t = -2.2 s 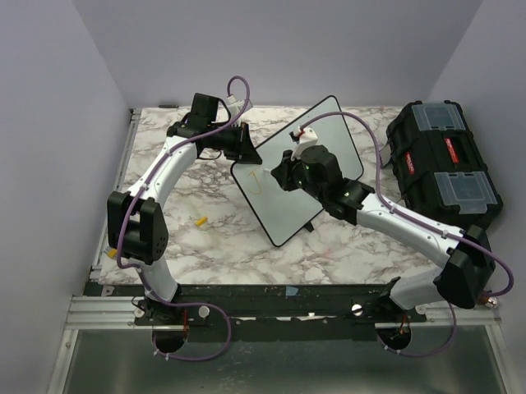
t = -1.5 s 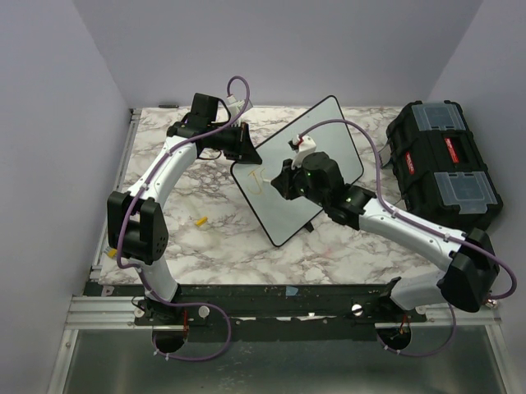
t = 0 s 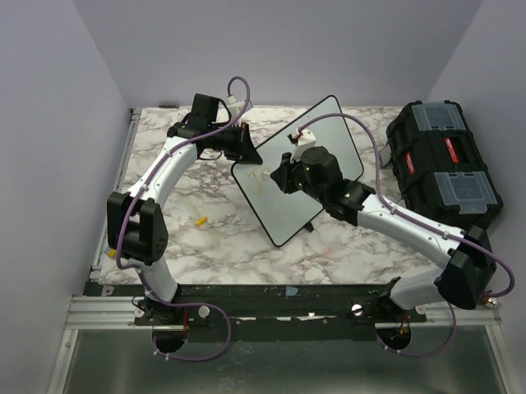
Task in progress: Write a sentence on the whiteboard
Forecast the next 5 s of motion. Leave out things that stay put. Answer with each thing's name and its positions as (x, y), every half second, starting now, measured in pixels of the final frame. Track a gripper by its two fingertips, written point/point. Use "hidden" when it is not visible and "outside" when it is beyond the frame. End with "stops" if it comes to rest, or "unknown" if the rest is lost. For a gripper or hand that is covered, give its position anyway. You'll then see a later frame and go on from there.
white marker with yellow ink: (276, 176) (280, 172) (283, 169) (283, 167) (283, 168) (284, 172) (285, 171) (285, 167) (286, 171) (288, 175) (289, 179)
robot's right gripper: (273, 174)/(275, 173) (281, 166)/(283, 165) (281, 165)/(283, 165) (279, 163)/(281, 162) (278, 164)/(280, 163) (281, 170)/(283, 169) (283, 169)/(285, 168) (282, 160)/(284, 160) (281, 159)/(283, 159) (282, 167)/(283, 167) (286, 178)/(288, 178)

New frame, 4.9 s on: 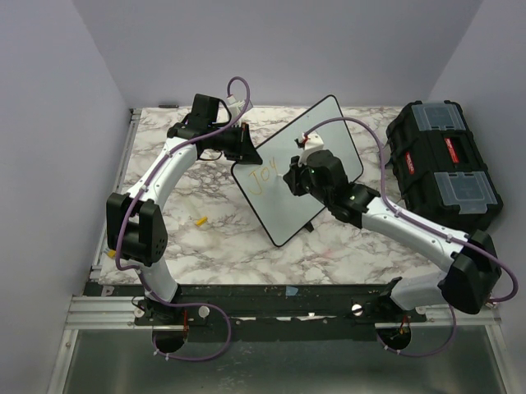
white marker with yellow ink: (288, 178) (290, 185) (284, 187) (288, 167) (296, 162) (307, 156) (323, 148) (316, 151) (311, 153) (310, 154) (313, 163)
robot's right gripper: (285, 176)/(287, 175) (286, 184)/(287, 183) (281, 184)/(283, 184) (284, 164)/(286, 163) (292, 155)/(294, 155) (303, 152)/(305, 152) (321, 144)/(323, 144) (312, 149)/(314, 149) (308, 150)/(310, 150) (307, 152)/(309, 152) (308, 161)/(310, 161)

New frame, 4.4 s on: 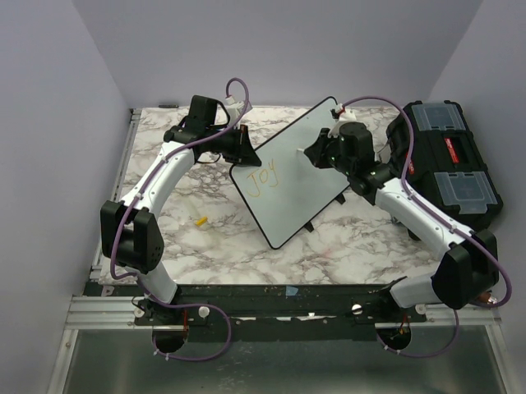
white marker with yellow ink: (310, 153) (312, 162) (315, 167) (313, 150) (308, 146) (306, 146) (306, 147) (311, 148) (317, 146) (320, 144) (321, 144)
robot's right gripper: (307, 151)/(309, 151) (308, 161)/(310, 161) (311, 164)/(313, 164) (308, 147)/(310, 147) (304, 144)/(305, 144) (302, 144)/(304, 144) (303, 144)/(305, 144) (309, 145)/(311, 145) (317, 140)/(319, 140) stops

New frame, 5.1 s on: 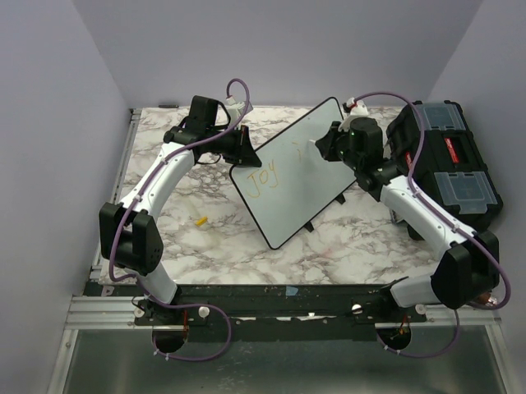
white marker with yellow ink: (321, 144) (319, 144) (317, 145) (315, 147) (315, 151) (317, 154) (318, 156) (320, 158) (324, 157) (326, 159) (322, 172)
robot's right gripper: (319, 142)/(321, 142) (316, 143)/(318, 143) (312, 144)/(314, 144) (310, 146)/(312, 146) (311, 151)/(313, 150) (314, 151)/(316, 151) (316, 152)/(318, 152) (314, 157)/(316, 157) (314, 157)/(316, 157) (323, 158)/(325, 158) (318, 171)/(320, 171)

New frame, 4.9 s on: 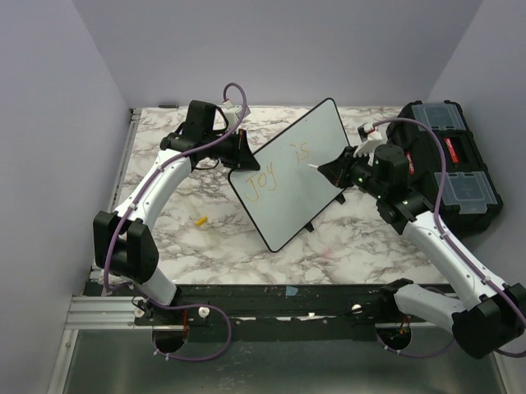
white marker with yellow ink: (324, 169) (315, 186) (299, 205) (297, 211) (293, 214) (292, 215) (290, 214) (287, 212) (285, 213) (284, 216) (285, 222)
robot's right gripper: (320, 167)/(322, 167) (310, 185)/(312, 184) (296, 203)/(298, 202) (294, 209)/(295, 208) (288, 212)/(290, 211) (287, 214)/(289, 213) (287, 213)/(289, 212) (283, 211)/(285, 210) (280, 211)/(282, 210) (278, 214)/(279, 213) (281, 222)/(282, 221)

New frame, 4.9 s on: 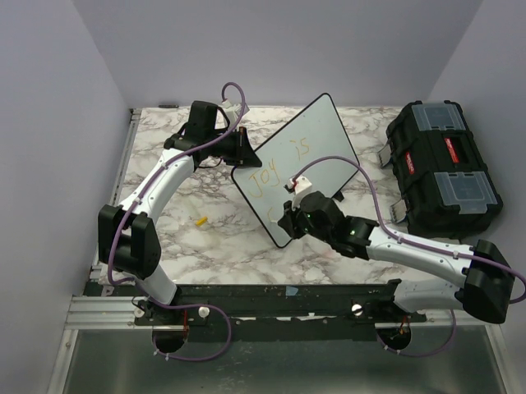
white marker with yellow ink: (284, 222) (289, 223) (293, 219) (294, 212) (296, 210) (296, 208) (294, 206) (291, 209) (291, 214) stops
robot's right gripper: (280, 221)/(281, 220) (286, 221)/(288, 220) (290, 217)/(291, 217) (291, 208)/(293, 208) (293, 206)/(295, 206) (293, 204)/(294, 203) (292, 200)/(294, 200) (287, 204)/(289, 204) (286, 211)/(288, 211) (288, 213)/(290, 212) (292, 210)/(294, 209)

